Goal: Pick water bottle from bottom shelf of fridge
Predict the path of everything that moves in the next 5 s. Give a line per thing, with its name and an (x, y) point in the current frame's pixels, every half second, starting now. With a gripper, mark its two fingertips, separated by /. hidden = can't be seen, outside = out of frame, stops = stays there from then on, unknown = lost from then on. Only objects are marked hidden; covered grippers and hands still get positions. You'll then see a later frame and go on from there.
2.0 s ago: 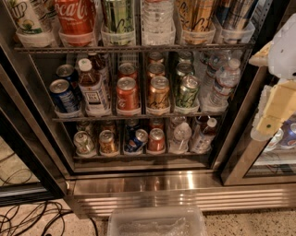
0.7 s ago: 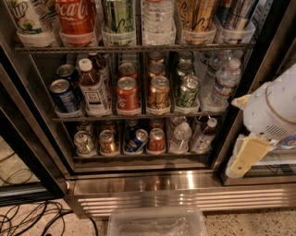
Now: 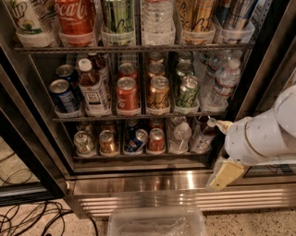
robot gripper: (208, 189)/(215, 123) (203, 194)/(213, 131) (197, 200)/(211, 140) (190, 201)/(204, 144) (185, 202)/(201, 148) (183, 203)/(199, 150) (177, 193)/(203, 149) (171, 182)/(207, 147) (165, 175)/(206, 147) (161, 173)/(205, 149) (159, 171)/(204, 149)

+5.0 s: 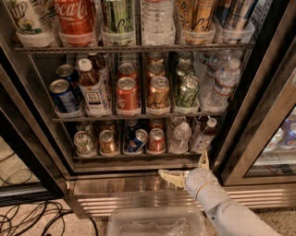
robot gripper: (159, 171)/(204, 149) (158, 169)/(204, 147) (156, 163)/(202, 143) (159, 158)/(198, 141) (162, 152)/(195, 139) (165, 148)/(193, 137) (166, 146)/(194, 136) (165, 143)/(193, 134) (165, 141)/(193, 132) (166, 140)/(193, 132) (167, 140)/(193, 131)

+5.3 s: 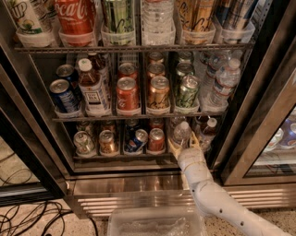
clear plastic water bottle: (180, 137) (180, 137) (180, 136) (183, 137) (187, 133) (186, 138) (186, 149) (187, 151) (187, 153) (183, 156) (177, 162)
robot gripper: (168, 139)/(192, 131) (170, 139)/(191, 132) (170, 139)/(191, 133) (172, 137)/(194, 133) (175, 131)/(198, 130) (174, 139)/(197, 135) (173, 151)/(195, 147) (174, 153)/(195, 148) (174, 156)/(196, 150) (172, 158)/(192, 152) (166, 164)/(187, 157)

